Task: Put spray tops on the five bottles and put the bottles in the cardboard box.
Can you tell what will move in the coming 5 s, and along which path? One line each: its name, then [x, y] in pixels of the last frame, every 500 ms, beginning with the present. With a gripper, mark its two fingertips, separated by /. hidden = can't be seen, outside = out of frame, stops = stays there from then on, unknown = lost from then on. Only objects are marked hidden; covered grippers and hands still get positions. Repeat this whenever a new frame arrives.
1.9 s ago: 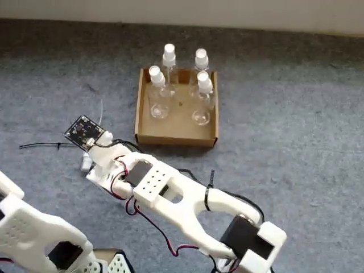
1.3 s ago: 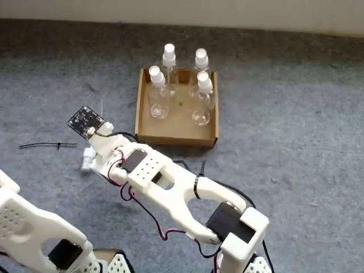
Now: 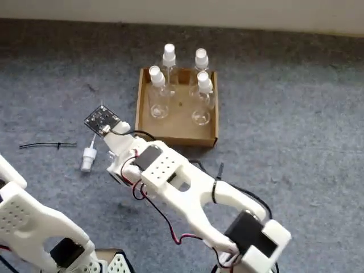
white spray top with dip tube: [89, 154] [89, 154] [89, 154] [91, 153] hidden hidden [73, 147] [72, 133] stops
clear plastic bottle: hidden [200, 169] [217, 182] [220, 184] stops
left gripper: outside [32, 141]/[68, 140] [77, 156]/[108, 160] [79, 158]/[100, 161] [77, 157]/[89, 164] [69, 156]/[77, 168] [63, 154]/[88, 179] [46, 142]/[76, 136] [61, 136]/[87, 121] [61, 137]/[84, 121] [64, 138]/[80, 125]
right gripper: [122, 181]/[140, 162] [186, 171]/[208, 156] [201, 182]/[225, 169] [203, 183]/[228, 170] stops

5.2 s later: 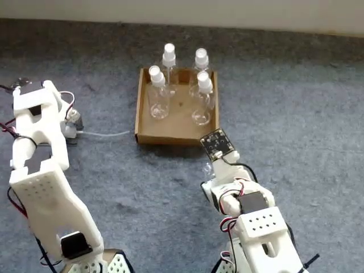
white spray top with dip tube: [72, 133] [64, 126] [85, 148] [101, 165] [98, 161] [95, 158] [91, 155] [88, 142] [103, 97] [128, 71] [135, 55]
clear plastic bottle: [221, 184] [221, 184] [221, 184] [221, 184] [220, 183] [220, 182] [220, 181] [222, 175] [197, 167] [180, 162] [185, 150]
left gripper: [67, 139]/[80, 127] [61, 130]/[73, 125] [79, 147]/[90, 154] [92, 161]/[103, 177] [91, 159]/[102, 173] [89, 156]/[101, 169] [86, 154]/[98, 165] [81, 140]/[95, 148] [94, 94]/[115, 98] [118, 67]/[145, 71] [123, 51]/[153, 53]
right gripper: [202, 184]/[228, 171] [202, 184]/[228, 171] [202, 184]/[228, 171] [202, 184]/[228, 171] [202, 182]/[228, 169] [202, 181]/[228, 168] [201, 180]/[227, 167] [202, 173]/[228, 160] [177, 167]/[201, 149] [160, 161]/[184, 144] [167, 144]/[193, 133]

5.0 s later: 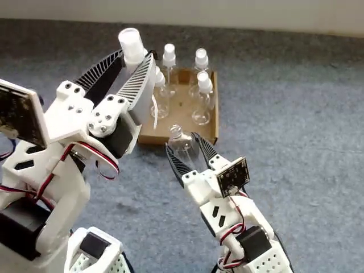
white spray top with dip tube: [135, 55] [149, 51] [135, 58] [113, 78] [95, 94] [96, 95] [98, 99] [99, 100] [97, 94] [94, 88] [125, 79]
clear plastic bottle: [185, 150] [190, 154] [272, 131] hidden hidden hidden hidden hidden hidden [247, 148] [225, 152]
left gripper: [123, 51]/[153, 53] [135, 46]/[169, 49] [125, 55]/[153, 58] [103, 76]/[129, 78] [86, 92]/[109, 94] [86, 93]/[110, 95] [89, 97]/[112, 100] [90, 99]/[113, 101] [88, 92]/[111, 95] [85, 86]/[109, 89] [116, 74]/[141, 79]
right gripper: [167, 144]/[193, 133] [171, 149]/[199, 138] [255, 119]/[287, 120] [275, 136]/[303, 139] [291, 152]/[316, 157] [292, 161]/[316, 166] [297, 153]/[320, 159] [290, 159]/[314, 164] [265, 150]/[292, 153] [241, 142]/[271, 141] [209, 146]/[238, 138]

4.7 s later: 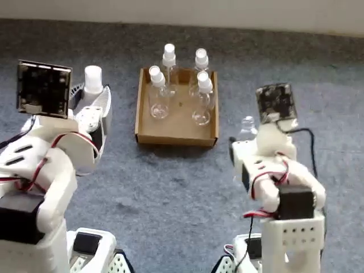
white spray top with dip tube: [93, 86] [147, 74] [181, 68] [188, 73] [193, 75] [190, 73] [192, 81] [197, 97] [197, 127] [197, 131] [198, 133]
clear plastic bottle: [247, 148] [210, 155] [188, 159] [188, 159] [189, 159] [191, 158] [192, 158] [192, 158] [195, 157] [198, 154] [198, 154]
left gripper: [84, 84]/[108, 86] [137, 68]/[164, 74] [171, 61]/[199, 69] [178, 66]/[205, 74] [183, 68]/[209, 77] [179, 67]/[207, 75] [180, 77]/[207, 85] [185, 94]/[209, 103] [184, 124]/[207, 133] [180, 115]/[207, 131] [181, 102]/[209, 117]
right gripper: [231, 138]/[262, 136] [194, 151]/[222, 139] [172, 159]/[198, 140] [172, 159]/[198, 140] [173, 158]/[199, 140] [175, 157]/[201, 139] [176, 156]/[202, 138] [176, 156]/[202, 138] [180, 158]/[208, 140] [182, 151]/[211, 135] [183, 151]/[211, 136]

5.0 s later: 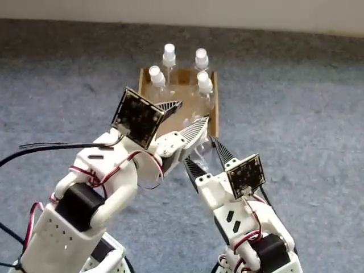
white spray top with dip tube: [198, 133] [198, 132] [230, 109] [221, 100] [213, 94] [212, 94] [210, 93] stops
clear plastic bottle: [198, 154] [198, 154] [222, 126] [214, 121] [208, 118] [208, 118] [208, 117] stops
left gripper: [181, 102]/[209, 117] [166, 83]/[196, 99] [84, 118]/[114, 121] [91, 133]/[118, 136] [96, 145]/[121, 148] stops
right gripper: [183, 151]/[211, 136] [182, 150]/[211, 135] [209, 120]/[242, 111] [202, 114]/[232, 106] [197, 109]/[224, 102] [196, 109]/[223, 103] [195, 109]/[221, 103] [195, 107]/[220, 102] stops

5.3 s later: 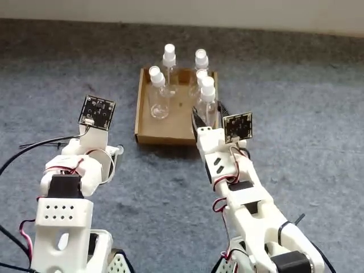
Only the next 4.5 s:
white spray top with dip tube: [208, 93] [208, 93] [208, 93] [209, 94] [211, 94] [213, 93] [215, 97] [224, 113] [223, 113] [229, 109]
clear plastic bottle: [205, 116] [205, 116] [206, 116] [206, 117] [207, 117] [208, 117] [208, 118] [204, 125] stops
right gripper: [193, 106]/[218, 101] [193, 106]/[218, 101] [194, 107]/[219, 101] [194, 107]/[219, 102] [196, 107]/[221, 102] [197, 107]/[223, 102] [198, 108]/[223, 103] [200, 110]/[226, 110] [199, 111]/[225, 112] [203, 112]/[227, 112]

